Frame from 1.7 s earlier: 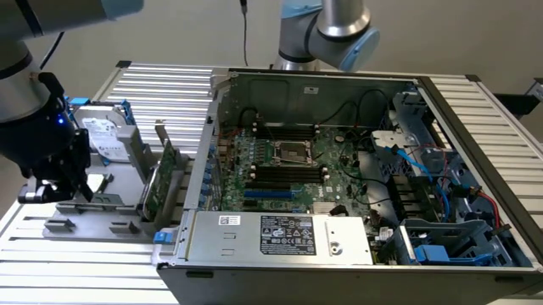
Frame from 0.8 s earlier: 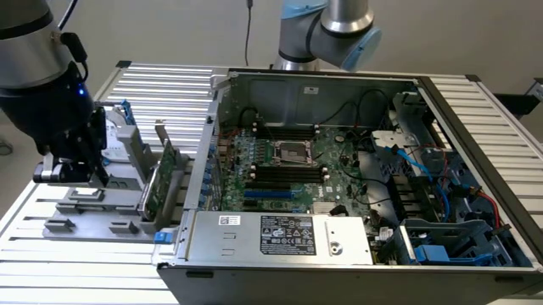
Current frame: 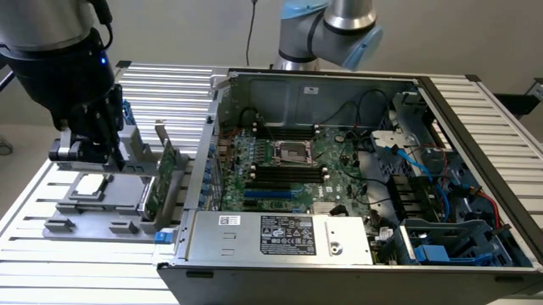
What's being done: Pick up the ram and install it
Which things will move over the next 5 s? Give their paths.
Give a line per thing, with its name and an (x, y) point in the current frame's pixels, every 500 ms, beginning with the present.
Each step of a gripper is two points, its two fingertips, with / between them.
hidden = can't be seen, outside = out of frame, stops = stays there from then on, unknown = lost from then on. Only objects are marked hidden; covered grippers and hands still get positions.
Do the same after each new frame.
green RAM stick: (109, 166) (118, 155) (129, 144) (142, 133) (162, 132) (182, 130) (199, 126) (215, 120) (229, 116) (241, 113) (252, 112)
gripper: (119, 165)/(118, 167) (131, 154)/(130, 156) (144, 141)/(143, 143) (160, 132)/(160, 135) (179, 130)/(179, 133) (199, 129)/(199, 131) (216, 125)/(215, 127) (229, 119)/(229, 121) (241, 115)/(241, 117) (251, 113)/(251, 114) (261, 111)/(261, 113)

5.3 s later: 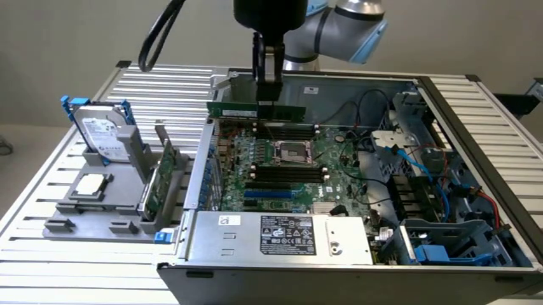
green RAM stick: (256, 112) (267, 112) (276, 111) (281, 111) (286, 110) (289, 109) (293, 110) stops
gripper: (267, 111)/(268, 113) (277, 111)/(277, 113) (284, 111)/(285, 112) (290, 110)/(290, 112) (293, 109)/(294, 111) (297, 108)/(297, 110) (300, 109)/(300, 110) stops

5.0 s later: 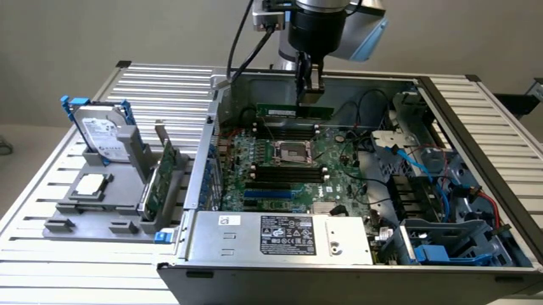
green RAM stick: (295, 112) (295, 116) (295, 120) (295, 124) (294, 128) (294, 133) (293, 137) (293, 141) (292, 146) (292, 150) (291, 155)
gripper: (301, 111)/(301, 112) (301, 112)/(301, 113) (301, 119)/(301, 120) (300, 123)/(301, 125) (300, 127)/(300, 129) (299, 132)/(300, 133) (299, 137)/(299, 138) (298, 141)/(299, 142) (298, 145)/(298, 147) (297, 150)/(298, 151) (297, 153)/(297, 155)

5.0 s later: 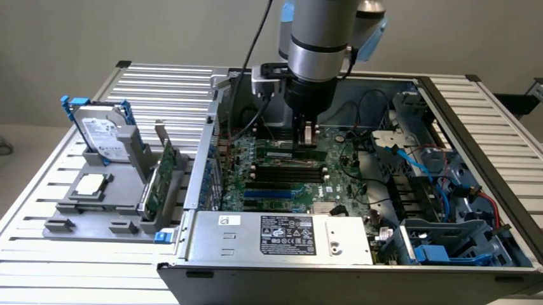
green RAM stick: (291, 155) (290, 158) (290, 161) (290, 164) (290, 164) stops
gripper: (297, 153)/(297, 155) (296, 157)/(297, 158) (296, 160)/(296, 161) (296, 162)/(296, 163) (296, 163)/(296, 164) stops

